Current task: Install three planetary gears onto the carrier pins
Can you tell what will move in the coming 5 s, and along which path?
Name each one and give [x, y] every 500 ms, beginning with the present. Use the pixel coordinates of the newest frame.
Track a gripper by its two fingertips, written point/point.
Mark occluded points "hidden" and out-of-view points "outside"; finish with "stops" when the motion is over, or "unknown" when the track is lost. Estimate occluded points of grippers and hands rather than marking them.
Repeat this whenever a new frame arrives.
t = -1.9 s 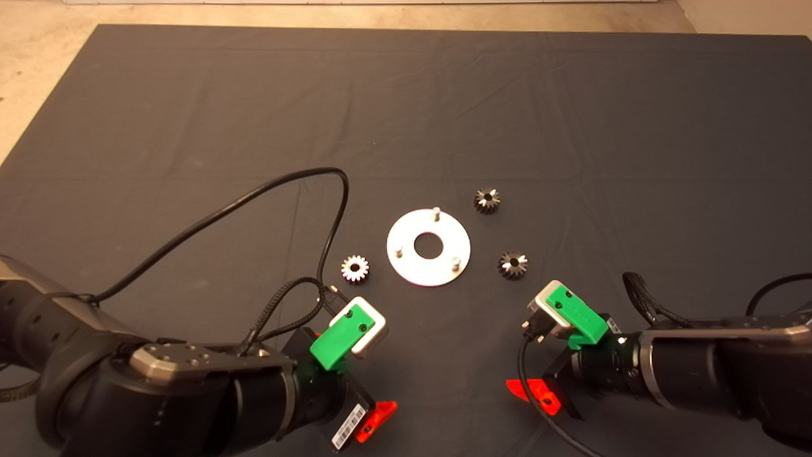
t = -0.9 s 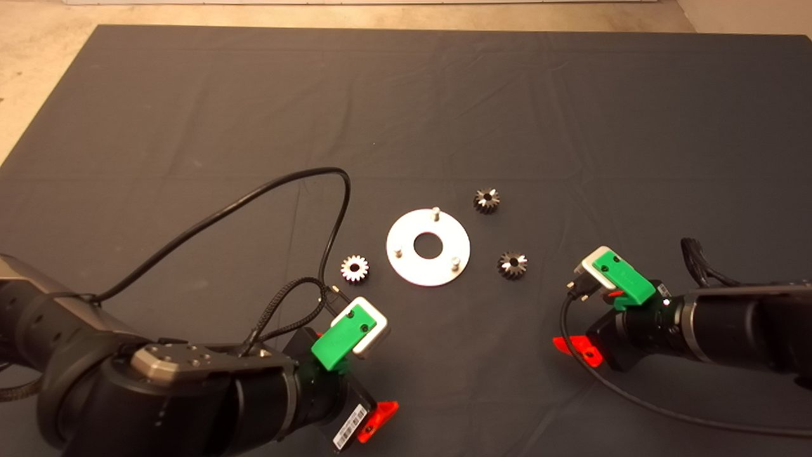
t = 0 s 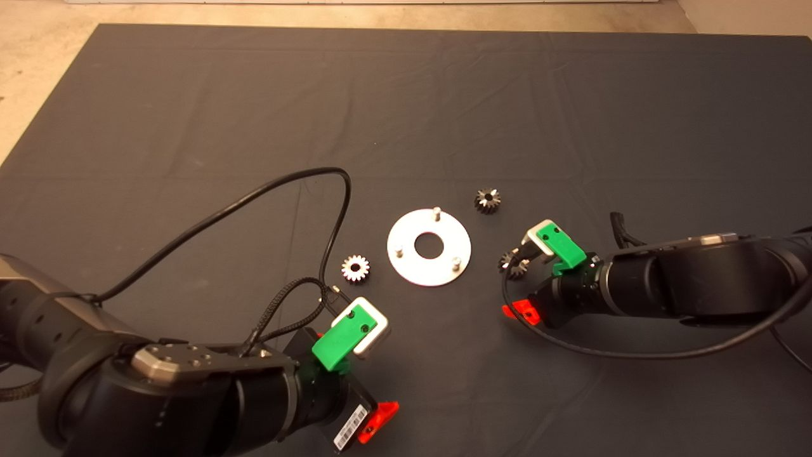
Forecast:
robot's right gripper: [514, 310]/[557, 282] [506, 293]/[551, 269] [506, 282]/[549, 260] [504, 276]/[544, 257] [505, 275]/[540, 258] [507, 274]/[536, 261] [504, 276]/[532, 263] [506, 276]/[532, 264] [507, 281]/[531, 269] [507, 279]/[530, 267] [500, 276]/[522, 265]

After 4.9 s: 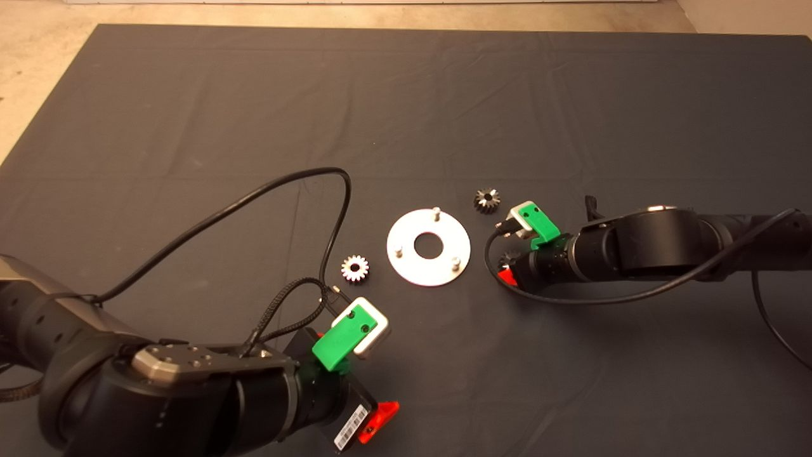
metal bevel gear: [511, 264] [510, 263] [508, 262] [507, 261] [506, 254] [504, 242] [498, 237] [487, 240] [475, 242] [465, 241] [456, 241]
robot's right gripper: [502, 277]/[524, 266] [501, 275]/[521, 265] [501, 272]/[518, 263] [500, 270]/[516, 262] [500, 269]/[515, 260] [499, 250]/[515, 242] [495, 243]/[511, 233] [486, 250]/[501, 239] [465, 256]/[480, 244] [455, 258]/[470, 246] [448, 252]/[463, 240]

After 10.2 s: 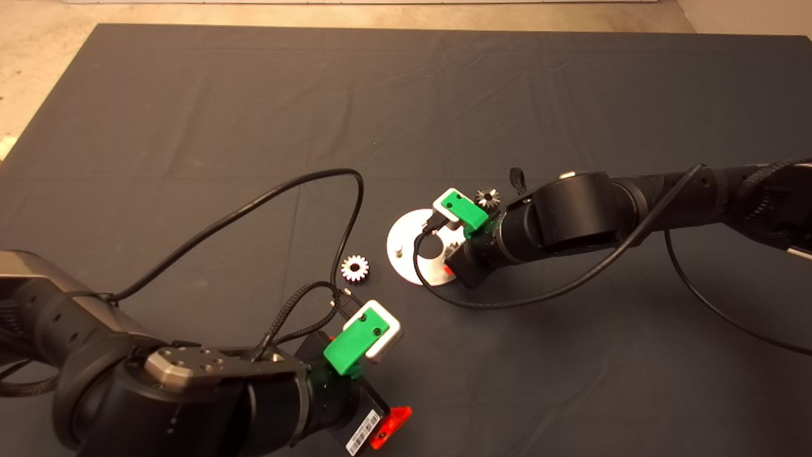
robot's right gripper: [449, 267]/[463, 254] [447, 269]/[460, 256] [446, 270]/[460, 257] [446, 270]/[460, 257] [445, 270]/[460, 256] [444, 271]/[461, 255] [448, 264]/[469, 246] [448, 257]/[472, 237] [487, 226]/[513, 209] [492, 219]/[520, 202] [488, 198]/[516, 186]

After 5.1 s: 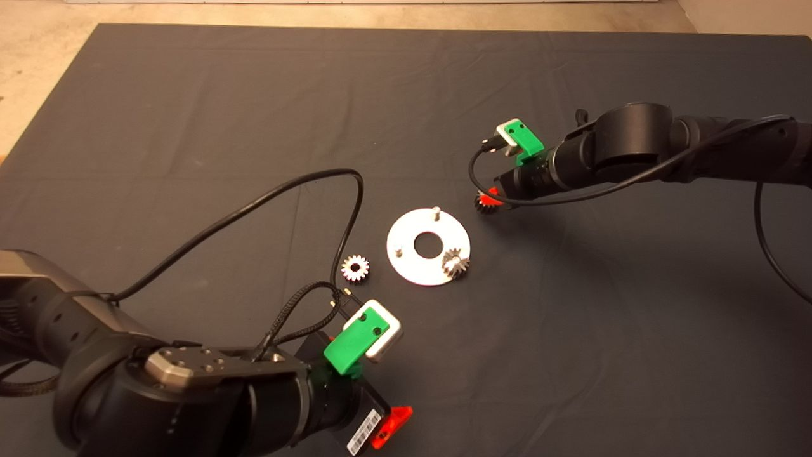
robot's right gripper: [487, 199]/[516, 186] [486, 199]/[516, 186] [478, 204]/[508, 190] [473, 210]/[502, 196] [476, 208]/[504, 193] [476, 206]/[501, 192] stops

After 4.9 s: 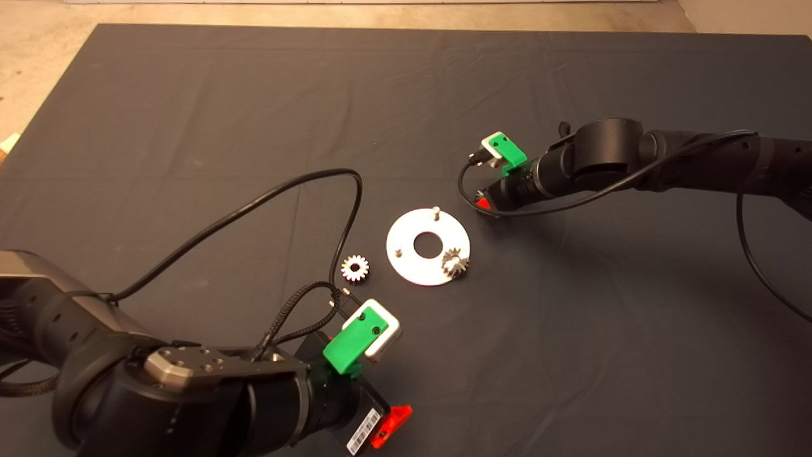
metal bevel gear: [487, 201] [486, 193] [479, 186] [464, 190] [454, 194] [449, 195] [444, 197] [441, 199] [438, 200] [435, 202] [434, 206]
robot's right gripper: [482, 204]/[496, 196] [482, 204]/[495, 197] [481, 182]/[494, 174] [459, 196]/[471, 187] [447, 200]/[460, 191] [444, 202]/[456, 193] [442, 203]/[455, 194] [436, 204]/[449, 195] [436, 205]/[449, 196] [434, 206]/[447, 197] [432, 212]/[444, 202]

